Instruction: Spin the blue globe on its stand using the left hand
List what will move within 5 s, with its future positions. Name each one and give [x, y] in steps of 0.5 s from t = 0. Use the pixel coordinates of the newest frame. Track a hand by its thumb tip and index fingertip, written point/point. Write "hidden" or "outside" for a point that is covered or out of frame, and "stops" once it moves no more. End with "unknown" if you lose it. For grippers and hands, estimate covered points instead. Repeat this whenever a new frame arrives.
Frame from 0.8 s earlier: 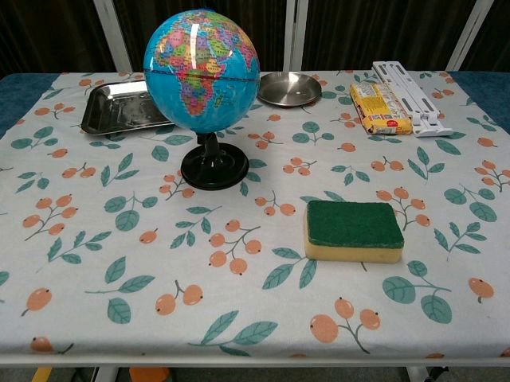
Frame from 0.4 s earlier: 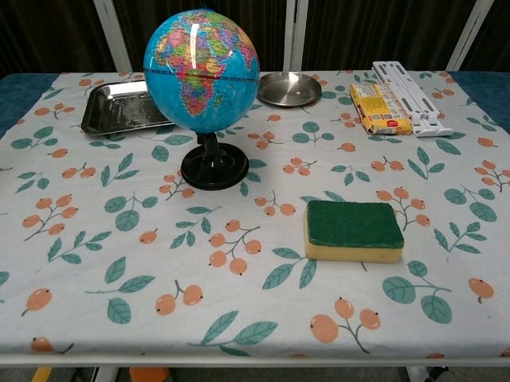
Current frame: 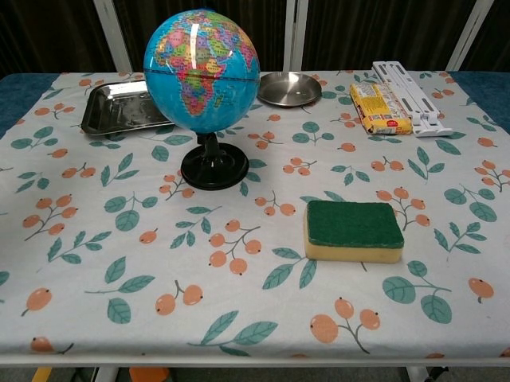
left robot hand: outside [114, 125]/[163, 0] [138, 140]/[199, 20] [133, 138]/[192, 20] [112, 127]/[156, 23] [127, 133]/[178, 22] [143, 142]/[204, 21] [113, 141]/[167, 27] [77, 126]/[116, 15] [75, 118]/[111, 2] [118, 134]/[168, 11]

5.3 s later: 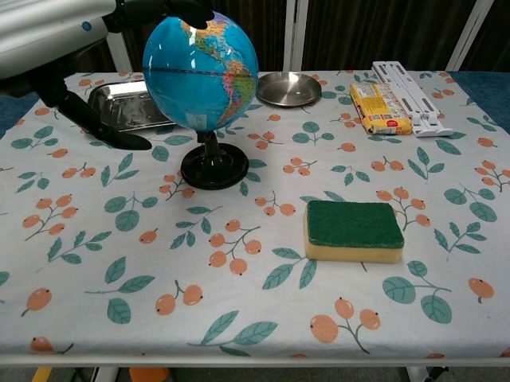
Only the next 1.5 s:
left robot hand: [150, 146]/[210, 19] [139, 146]/[194, 23] [90, 141]/[135, 24] outside

